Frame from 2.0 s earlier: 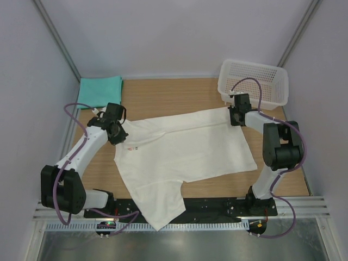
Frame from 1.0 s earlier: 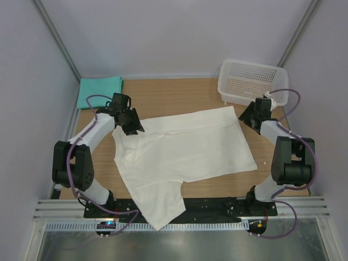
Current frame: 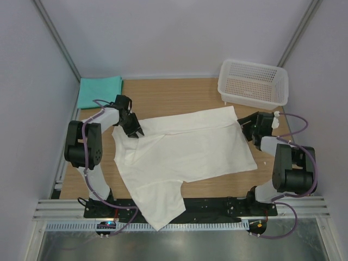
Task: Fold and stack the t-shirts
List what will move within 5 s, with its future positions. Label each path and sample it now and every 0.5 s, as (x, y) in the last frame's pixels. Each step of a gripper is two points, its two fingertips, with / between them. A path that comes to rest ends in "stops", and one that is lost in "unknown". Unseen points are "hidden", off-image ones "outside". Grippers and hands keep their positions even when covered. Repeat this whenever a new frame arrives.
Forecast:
robot's left gripper: (139, 137)/(144, 134) (140, 137)/(143, 134) (140, 137)/(144, 134) (140, 136)/(144, 133) (139, 136)/(143, 133) (139, 136)/(143, 133) (137, 136)/(141, 134) (114, 123)/(120, 119) (115, 118)/(119, 113) (118, 119)/(120, 115) (117, 120)/(118, 120)
robot's right gripper: (239, 120)/(243, 130) (237, 120)/(239, 127) (235, 122)/(236, 129) (235, 122)/(235, 126) (237, 119)/(237, 121) (238, 120)/(238, 120) (241, 117)/(244, 120) (219, 112)/(223, 114) (218, 112)/(222, 114) (215, 113)/(218, 115) (212, 103)/(212, 103)

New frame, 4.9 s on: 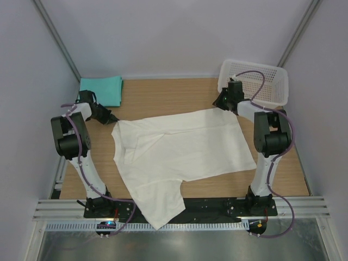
robot's left gripper: (118, 120)/(118, 120) (116, 119)/(116, 119) (112, 122)/(115, 117) (123, 142)/(127, 137) (120, 147)/(124, 142) (117, 147)/(121, 143) (118, 149)/(121, 144) (118, 150)/(122, 146) stops
robot's right gripper: (213, 104)/(214, 104) (213, 109)/(213, 109) (214, 109)/(216, 109) (191, 106)/(200, 106) (140, 126)/(143, 123) (137, 140)/(139, 137) (139, 140)/(142, 135) (138, 140)/(142, 135) (140, 138)/(140, 138) (143, 135)/(143, 135) (156, 151)/(156, 151)

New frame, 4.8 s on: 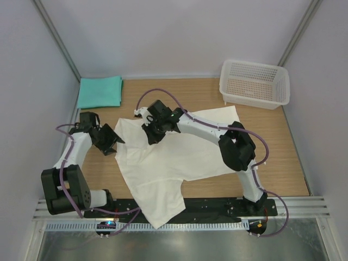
white t-shirt: (178, 157) (178, 157) (178, 157) (178, 158) (178, 158) (177, 160) (177, 161) stops
robot's left gripper: (117, 150)/(124, 142) (119, 154)/(126, 146) (124, 155)/(129, 149) (129, 154)/(131, 151) (129, 151)/(129, 151) (129, 158)/(129, 158) (129, 160)/(129, 160) (130, 169)/(130, 169) (127, 167)/(129, 163) (109, 140)/(115, 132) (109, 138)/(113, 132)
robot's right gripper: (150, 143)/(150, 143) (159, 153)/(159, 153) (162, 151)/(162, 151) (161, 151)/(161, 151) (164, 150)/(164, 150) (165, 150)/(165, 150) (166, 152)/(166, 152) (167, 152)/(167, 152) (169, 155)/(170, 155) (175, 133)/(185, 130) (181, 119)/(188, 120)

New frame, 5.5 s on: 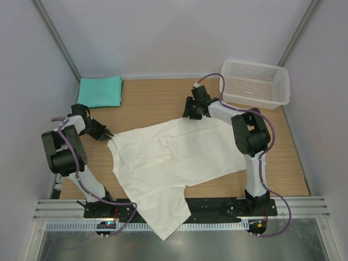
white t-shirt: (176, 164) (175, 161) (173, 157) stops
robot's left gripper: (112, 137)/(112, 135) (110, 133)/(110, 133) (105, 127)/(108, 123) (115, 131)/(122, 124) (130, 153)/(137, 149) (130, 154)/(136, 151) (130, 152)/(136, 150) (132, 151)/(137, 149) (135, 149)/(135, 149) (131, 142)/(131, 142) (126, 137)/(126, 137)
robot's right gripper: (184, 117)/(190, 118) (186, 115)/(193, 116) (185, 111)/(192, 112) (173, 117)/(183, 115) (163, 150)/(169, 146) (163, 151)/(169, 148) (165, 151)/(167, 149) (165, 151)/(167, 150) (165, 151)/(166, 150) (166, 148)/(167, 147) (157, 125)/(158, 125)

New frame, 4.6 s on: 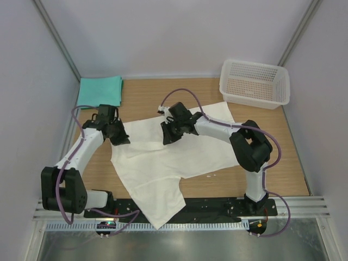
robot's left gripper: (129, 142)/(129, 142) (125, 135)/(125, 135) (129, 142)/(129, 142) (132, 150)/(132, 150) (133, 150)/(133, 150) (133, 150)/(133, 150) (133, 150)/(133, 150) (132, 148)/(132, 148) (128, 136)/(128, 136) (124, 128)/(124, 128) (122, 125)/(122, 125)
robot's right gripper: (164, 144)/(165, 143) (157, 124)/(159, 123) (162, 142)/(168, 140) (162, 144)/(166, 142) (162, 143)/(166, 141) (162, 145)/(165, 144) (161, 146)/(163, 145) (162, 145)/(162, 145) (156, 130)/(156, 130) (156, 127)/(156, 127) (153, 121)/(153, 121)

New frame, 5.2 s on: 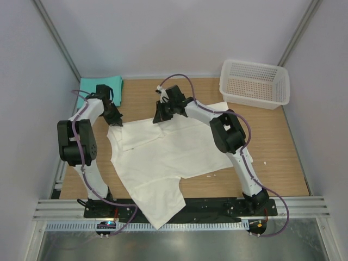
robot's left gripper: (122, 125)/(122, 125) (119, 128)/(123, 126) (117, 142)/(124, 137) (121, 151)/(128, 146) (123, 151)/(128, 147) (125, 148)/(126, 148) (126, 147)/(126, 147) (123, 147)/(123, 147) (123, 149)/(123, 149) (120, 151)/(126, 147) (124, 142)/(127, 139)
robot's right gripper: (154, 122)/(154, 122) (153, 120)/(156, 119) (162, 125)/(166, 124) (157, 136)/(162, 134) (160, 136)/(164, 134) (160, 138)/(164, 136) (161, 138)/(164, 137) (165, 139)/(165, 139) (167, 138)/(167, 138) (171, 138)/(173, 137) (157, 125)/(160, 124)

